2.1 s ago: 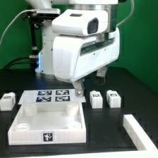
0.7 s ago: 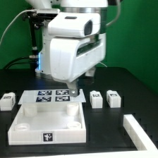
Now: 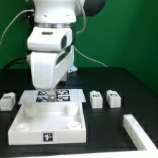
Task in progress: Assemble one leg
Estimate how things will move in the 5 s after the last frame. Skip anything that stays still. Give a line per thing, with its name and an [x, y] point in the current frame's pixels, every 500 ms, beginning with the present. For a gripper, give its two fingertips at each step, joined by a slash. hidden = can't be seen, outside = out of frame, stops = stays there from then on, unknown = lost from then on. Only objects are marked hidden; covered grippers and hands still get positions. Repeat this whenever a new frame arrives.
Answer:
white square tabletop: [49, 123] [49, 123] [49, 123] [49, 123] [49, 122] [50, 121] [64, 125] [83, 130] [95, 136] [97, 138] [97, 138]
gripper: [54, 99]/[61, 89] [51, 99]/[53, 89] [48, 107]/[49, 95] [50, 113]/[51, 100] [50, 108]/[50, 104] [50, 107]/[50, 106] [62, 110]/[62, 109] [83, 116]/[82, 114] [86, 120]/[86, 118] [88, 121]/[88, 119] [84, 128]/[82, 115]

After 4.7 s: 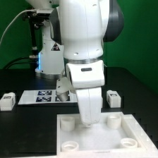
gripper: [89, 124]/[87, 116] [84, 128]/[82, 114] [83, 104]/[85, 94] [78, 101]/[91, 92] [80, 98]/[102, 93] [101, 96]/[124, 92] [106, 94]/[128, 90] [110, 90]/[131, 87] [106, 93]/[127, 90] [108, 96]/[129, 92] [107, 101]/[128, 97]

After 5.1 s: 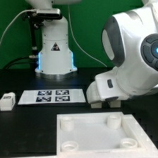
white table leg with tags: [114, 98] [114, 98] [115, 97] [113, 92] [111, 87] [110, 84] [115, 87] [120, 91] [123, 96] [126, 103] [129, 111]
gripper: [107, 101]/[127, 97] [110, 101]/[122, 99] [111, 99]/[120, 98] [111, 73]/[121, 71] [113, 78]/[123, 77] [101, 84]/[112, 81] [107, 79]/[119, 76] [112, 85]/[124, 82] [118, 92]/[131, 89] [110, 95]/[123, 93] [122, 102]/[135, 99]

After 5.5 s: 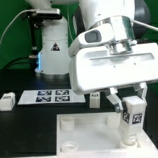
white table leg with tags: [133, 119] [131, 123] [130, 126] [131, 127] [131, 127] [131, 127] [131, 127] [131, 127] [131, 127] [131, 127] [130, 128]
gripper: [126, 111]/[139, 108] [124, 117]/[137, 115] [124, 119]/[137, 116] [112, 121]/[140, 115] [112, 111]/[142, 105] [118, 109]/[147, 101] [121, 110]/[150, 100] [117, 119]/[147, 107] [124, 120]/[144, 112] [125, 118]/[141, 115] [123, 116]/[139, 119]

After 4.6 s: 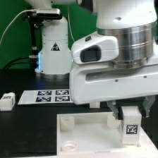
gripper: [123, 118]/[140, 116] [124, 115]/[138, 120] [126, 114]/[137, 121] [117, 114]/[150, 122] [113, 122]/[150, 118] [114, 125]/[148, 117] [123, 123]/[139, 120] [121, 120]/[136, 123] [122, 118]/[132, 125] [118, 115]/[138, 129] [116, 117]/[151, 124]

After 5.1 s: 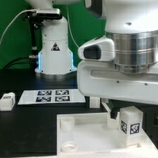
gripper: [117, 118]/[153, 122] [116, 125]/[149, 118] [118, 125]/[145, 118] [123, 122]/[140, 122] [125, 119]/[138, 125] [127, 119]/[138, 126] [116, 118]/[147, 128] [111, 125]/[146, 124] [114, 123]/[145, 116] [122, 121]/[137, 118] [124, 119]/[140, 122]

